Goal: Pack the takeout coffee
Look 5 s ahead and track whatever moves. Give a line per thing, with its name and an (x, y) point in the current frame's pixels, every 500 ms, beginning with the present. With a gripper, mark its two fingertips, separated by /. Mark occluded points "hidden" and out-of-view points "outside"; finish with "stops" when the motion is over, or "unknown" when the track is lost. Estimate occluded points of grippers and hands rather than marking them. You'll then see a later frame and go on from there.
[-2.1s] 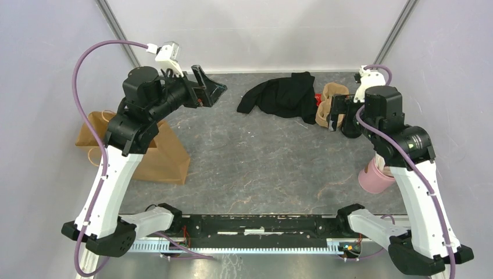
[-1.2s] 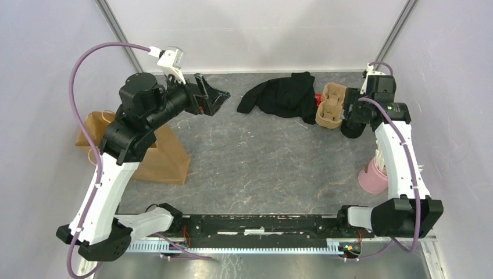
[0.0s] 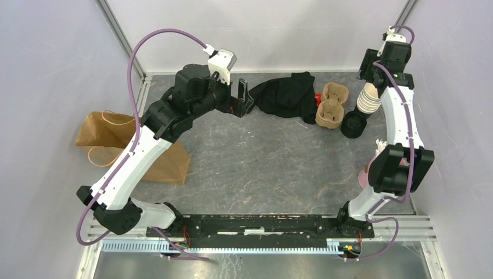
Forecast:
black paper coffee cup: (371, 96) (371, 96) (371, 96) (371, 96) (371, 95) (370, 93) (370, 90) hidden hidden (299, 172) (300, 172)
robot's right gripper: (363, 73)/(378, 76) (365, 82)/(372, 84) (366, 83)/(368, 84) (367, 84)/(368, 84) (367, 85)/(367, 85) (373, 83)/(373, 83) (372, 74)/(372, 74) (374, 58)/(374, 58) (314, 85)/(314, 85) (292, 166)/(292, 166) (289, 174)/(290, 173)

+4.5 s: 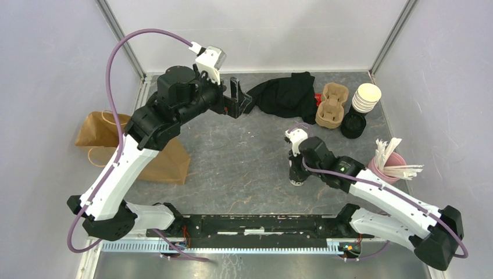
black plastic lid: (353, 126) (353, 126) (353, 126) (353, 126) (353, 126) (353, 126) (353, 126) (354, 126) (316, 120) (300, 113) (298, 111)
robot's left gripper: (228, 87)/(250, 97) (230, 90)/(252, 99) (231, 90)/(253, 100) (232, 91)/(254, 100) (231, 90)/(254, 99) (233, 90)/(255, 100) (233, 89)/(256, 99) (234, 89)/(256, 99) (242, 94)/(262, 103) (260, 100)/(278, 100) (279, 109)/(286, 99)
robot's right gripper: (292, 168)/(292, 168) (289, 174)/(291, 173) (304, 130)/(318, 128) (349, 119)/(359, 122) (348, 121)/(356, 121) (345, 121)/(351, 121) (343, 123)/(347, 123) (345, 122)/(345, 122) (325, 107)/(325, 107) (288, 114)/(288, 114) (304, 114)/(304, 114)

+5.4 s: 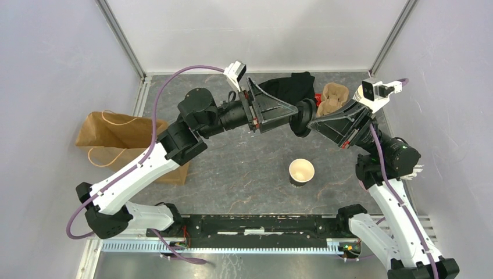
black plastic lid: (303, 117) (306, 121) (305, 122) (305, 122) (302, 122) (297, 123) (298, 142) (305, 166) (302, 168) stops
robot's left gripper: (291, 117)/(297, 109) (298, 123)/(307, 114) (298, 124)/(307, 116) (297, 123)/(307, 116) (298, 123)/(310, 115) (287, 121)/(301, 117) (288, 139)/(307, 141) (300, 160)/(317, 168) (295, 160)/(312, 169) stops
robot's right gripper: (308, 120)/(308, 120) (307, 125)/(307, 125) (306, 126)/(306, 126) (305, 125)/(305, 125) (304, 124)/(304, 124) (303, 123)/(310, 116) (346, 134)/(374, 127) (364, 136)/(396, 128) (365, 136)/(397, 129) (361, 136)/(392, 127) (360, 136)/(391, 127)

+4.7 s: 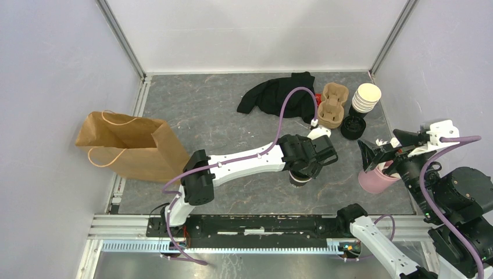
black paper coffee cup: (301, 172) (301, 172) (301, 172) (301, 172) (301, 172) (301, 172) (301, 172) (301, 172) (296, 173) (290, 175) (290, 175)
black plastic lid: (302, 169) (302, 169) (302, 170) (302, 170) (302, 170) (302, 170) (302, 170) (302, 170) (296, 171) (290, 172) (290, 172)
robot's left gripper: (294, 160)/(311, 169) (294, 161)/(311, 171) (294, 161)/(312, 171) (294, 163)/(313, 173) (294, 161)/(315, 173) (269, 158)/(292, 164) (274, 170)/(289, 166) (280, 169)/(294, 166) (278, 172)/(290, 170) (271, 171)/(279, 170) (272, 172)/(279, 171)
robot's right gripper: (360, 136)/(391, 127) (360, 135)/(391, 127) (360, 135)/(391, 127) (360, 136)/(391, 128) (361, 135)/(393, 129) (332, 146)/(358, 142) (299, 163)/(316, 160) (305, 170)/(317, 171) (298, 172)/(304, 172) stops

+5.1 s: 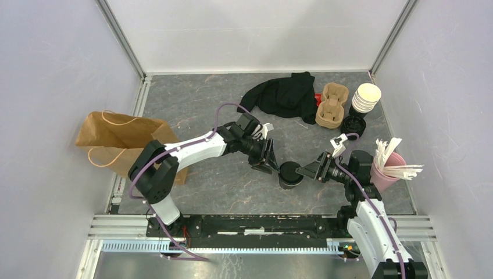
black paper coffee cup: (290, 175) (290, 176) (284, 178) (282, 178) stops
black plastic lid: (290, 172) (290, 173) (284, 174) (282, 174) stops
robot's left gripper: (272, 173)/(279, 171) (272, 175)/(277, 174) (261, 168)/(274, 168) (265, 172)/(276, 171) (266, 172)/(276, 171) (267, 173)/(276, 172) (269, 174)/(278, 173) (269, 175)/(278, 174) (264, 177)/(273, 177) stops
robot's right gripper: (296, 170)/(300, 171) (296, 171)/(300, 171) (289, 172)/(293, 171) (286, 169)/(293, 168) (295, 174)/(301, 175) (294, 174)/(299, 176) (291, 179)/(294, 180) (290, 182)/(292, 182) (289, 172)/(291, 172) (296, 162)/(304, 162) (293, 180)/(298, 181)

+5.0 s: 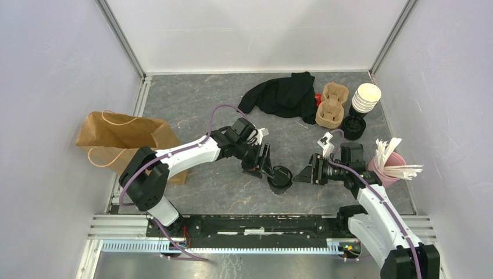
robot's left gripper: (262, 177)/(273, 177) (264, 178)/(273, 177) (261, 176)/(273, 175) (259, 168)/(270, 167) (259, 176)/(266, 175) (259, 179)/(264, 178) (259, 172)/(267, 172) (250, 162)/(264, 162) (233, 139)/(251, 140) (229, 138)/(247, 139) (229, 138)/(248, 140)
robot's right gripper: (292, 179)/(298, 180) (289, 183)/(292, 183) (289, 178)/(294, 178) (287, 166)/(297, 163) (284, 174)/(294, 173) (282, 178)/(290, 178) (285, 173)/(296, 172) (279, 169)/(294, 164) (264, 177)/(283, 165) (269, 177)/(289, 167) (273, 168)/(289, 161)

